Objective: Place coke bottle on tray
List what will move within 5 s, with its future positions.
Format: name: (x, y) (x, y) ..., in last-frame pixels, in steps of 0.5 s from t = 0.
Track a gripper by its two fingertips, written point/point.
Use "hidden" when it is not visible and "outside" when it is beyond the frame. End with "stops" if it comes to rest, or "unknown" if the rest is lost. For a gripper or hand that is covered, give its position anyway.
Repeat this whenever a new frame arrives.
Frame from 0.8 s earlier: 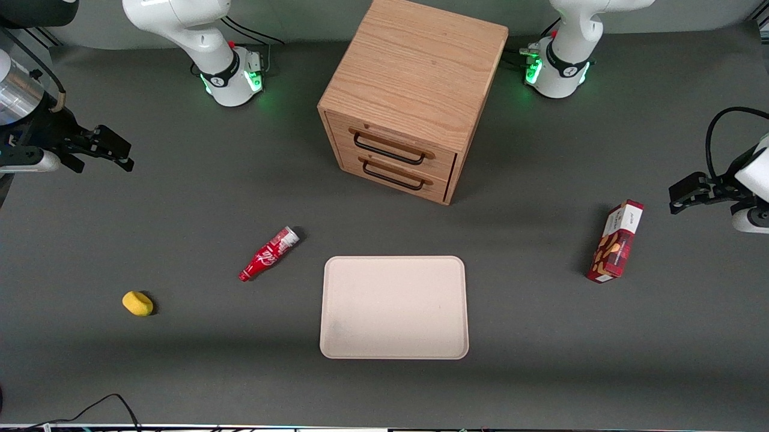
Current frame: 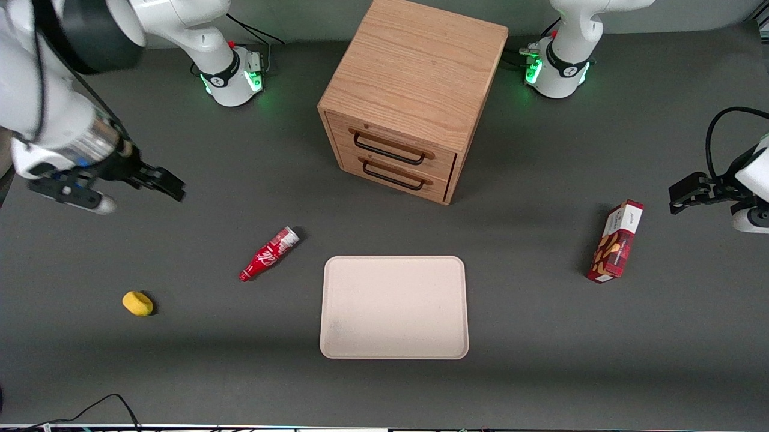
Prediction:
red coke bottle: (270, 253) (270, 253) (270, 253) (270, 253) (269, 258) (278, 275) (301, 298) (322, 314) (338, 306) (342, 304) (344, 303)
gripper: (144, 187)/(182, 198) (224, 228)/(249, 250) (259, 237)/(278, 260) (268, 240)/(284, 263) (273, 248)/(283, 261) (258, 263)/(272, 275) (275, 287)/(295, 293) (325, 306)/(345, 306) (334, 298)/(352, 298) (327, 299)/(355, 299) (325, 300)/(356, 300)

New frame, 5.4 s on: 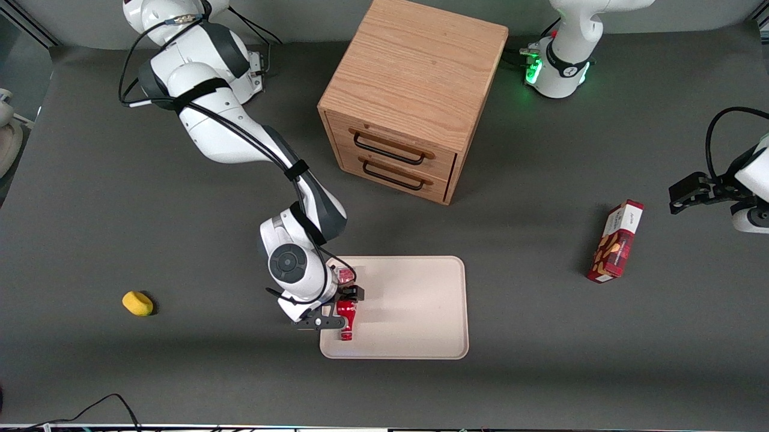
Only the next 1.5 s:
gripper: (325, 300)/(356, 300) (321, 304)/(354, 303) (276, 300)/(313, 302) (176, 267)/(216, 269)

